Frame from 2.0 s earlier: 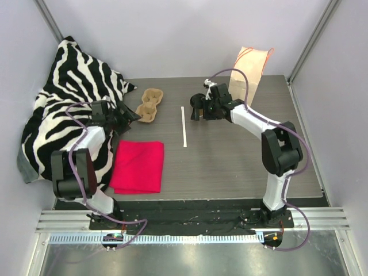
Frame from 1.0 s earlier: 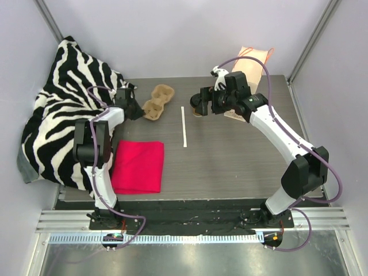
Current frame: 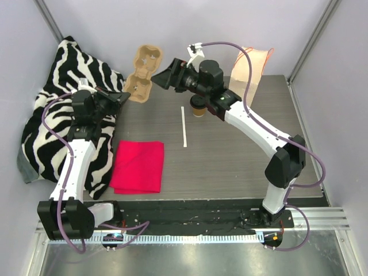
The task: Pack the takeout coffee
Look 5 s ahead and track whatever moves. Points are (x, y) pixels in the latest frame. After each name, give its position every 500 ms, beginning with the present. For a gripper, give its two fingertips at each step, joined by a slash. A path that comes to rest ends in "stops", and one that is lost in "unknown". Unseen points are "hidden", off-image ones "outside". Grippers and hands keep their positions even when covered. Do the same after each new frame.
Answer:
brown pulp cup carrier: (143, 74) (142, 76) (148, 93) (160, 125) (163, 135) (164, 137) (167, 137) (170, 136) stops
paper bag with orange handles: (246, 83) (246, 83) (246, 83) (246, 83) (246, 83) (246, 83) (246, 83) (246, 83) (246, 83) (245, 84) (234, 105)
robot's left gripper: (128, 94)/(128, 94) (128, 97)/(128, 96) (110, 115)/(124, 103) (113, 108)/(131, 116) (143, 103)/(153, 114) (151, 110)/(155, 116) (155, 115)/(156, 115) stops
robot's right gripper: (153, 79)/(165, 80) (145, 83)/(149, 84) (156, 97)/(157, 97) (170, 129)/(171, 129) (169, 138)/(169, 138) (171, 140)/(171, 139) (173, 141)/(176, 135) (215, 73)/(229, 60) (233, 91)/(244, 76) (240, 88)/(240, 88) (231, 99)/(231, 99)

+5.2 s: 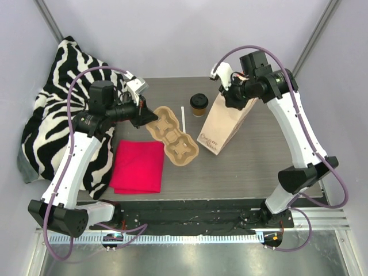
brown pulp cup carrier: (173, 136) (173, 136) (172, 139) (171, 141) (173, 136) (195, 137) (210, 131) (209, 124) (208, 134) (205, 146) (203, 152)
paper bag with orange handles: (228, 117) (219, 134) (220, 134) (220, 134) (219, 132) (214, 132) (211, 135) (208, 137) (202, 141) (198, 147) (200, 154)
robot's left gripper: (158, 116)/(158, 117) (158, 117)/(158, 117) (158, 118)/(158, 118) (157, 121)/(157, 121) (154, 110)/(155, 110) (192, 119)/(192, 120) (208, 120)/(208, 120) (207, 115)/(207, 115) (209, 127)/(209, 127) (203, 136)/(203, 136) (202, 136)/(202, 137)
robot's right gripper: (228, 105)/(228, 105) (216, 118)/(224, 100) (225, 94)/(236, 76) (222, 104)/(227, 90) (222, 99)/(222, 99) (216, 105)/(216, 105) (216, 106)/(216, 106) (211, 108)/(211, 108) (205, 112)/(205, 112) (204, 118)/(204, 118) (201, 124)/(201, 124)

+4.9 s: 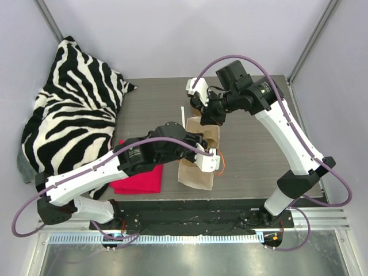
brown pulp cup carrier: (204, 150) (201, 159) (199, 165) (200, 166) (200, 168) (192, 172) (189, 167) (194, 171) (198, 174) (198, 179) (199, 180)
paper bag with orange handles: (199, 153) (201, 156) (200, 160) (200, 163) (198, 164) (189, 165) (190, 165) (196, 167) (201, 170) stops
robot's left gripper: (203, 137)/(203, 137) (204, 144)/(204, 144) (207, 142)/(207, 142) (204, 143)/(204, 143) (202, 142)/(202, 143) (200, 150)/(200, 151) (201, 150)/(201, 150) (202, 151)/(202, 152) (208, 154)/(208, 154) (203, 156)/(203, 156) (202, 157)/(202, 158)
robot's right gripper: (201, 123)/(201, 123) (199, 127)/(199, 127) (197, 132)/(197, 132) (197, 133)/(197, 133) (197, 135)/(197, 135) (196, 137)/(196, 137) (195, 140)/(195, 140) (195, 138)/(195, 138) (192, 136)/(192, 136) (196, 138)/(196, 138) (195, 140)/(195, 140)

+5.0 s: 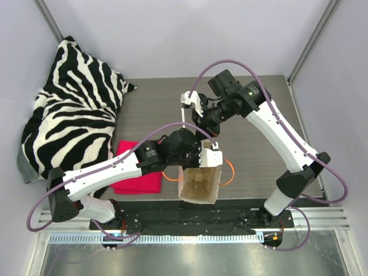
brown pulp cup carrier: (199, 180) (197, 182) (201, 175) (207, 167) (229, 167) stops
paper bag with orange handles: (201, 171) (202, 171) (203, 167) (207, 161) (233, 158) stops
robot's left gripper: (202, 157)/(202, 158) (203, 148)/(204, 160) (203, 137)/(204, 163) (184, 100)/(196, 125) (179, 88)/(195, 99) (186, 90)/(202, 98) (194, 92)/(209, 101) stops
robot's right gripper: (195, 140)/(195, 140) (195, 140)/(195, 140) (199, 138)/(199, 138) (221, 131)/(221, 131) (257, 131)/(257, 131) (262, 130)/(262, 130) (260, 130)/(261, 130) stops

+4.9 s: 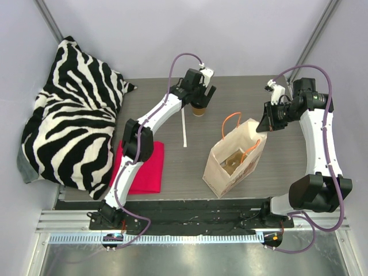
brown pulp cup carrier: (231, 166) (231, 166) (231, 166) (231, 166) (225, 164) (222, 164) stops
paper bag with orange handles: (235, 158) (234, 158) (234, 158) (234, 157) (228, 156) (224, 156) stops
coffee cup with black lid: (199, 105) (199, 105) (199, 105) (198, 109) (185, 138) (179, 154) (176, 159) (174, 160) stops
robot's left gripper: (194, 93)/(208, 101) (194, 93)/(208, 101) (195, 95)/(207, 103) (194, 98)/(205, 105) (178, 124)/(187, 135) (175, 147)/(181, 160) (174, 144)/(179, 161) (174, 139)/(178, 158) (171, 145)/(175, 163) (171, 145)/(176, 163) (170, 149)/(175, 166)
robot's right gripper: (258, 130)/(258, 130) (257, 130)/(258, 130) (257, 130)/(257, 130) (256, 130)/(257, 130) (249, 127)/(250, 127) (242, 126)/(242, 126) stops

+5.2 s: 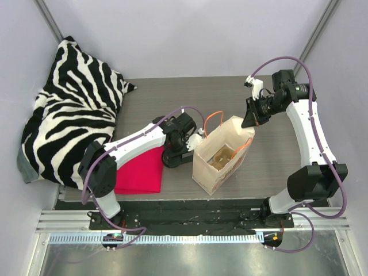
coffee cup with black lid: (172, 159) (175, 158) (175, 158) (175, 158) (175, 158) (175, 158) (175, 158) (173, 153) (166, 139) (182, 98) (212, 136)
robot's left gripper: (170, 149)/(175, 166) (171, 142)/(177, 160) (172, 139)/(178, 157) (171, 145)/(178, 161) (170, 147)/(177, 163) (172, 147)/(178, 162) (172, 147)/(178, 162) (171, 148)/(177, 161) (160, 134)/(169, 147) (167, 89)/(178, 108) (205, 123)/(206, 146)
robot's right gripper: (243, 126)/(243, 126) (243, 126)/(243, 126) (243, 126)/(243, 126) (243, 126)/(243, 126) (243, 126)/(243, 126) (243, 126)/(243, 126) (243, 126)/(243, 126) (243, 127)/(243, 127) (243, 127)/(243, 127) (238, 127)/(238, 127) (232, 127)/(232, 127)

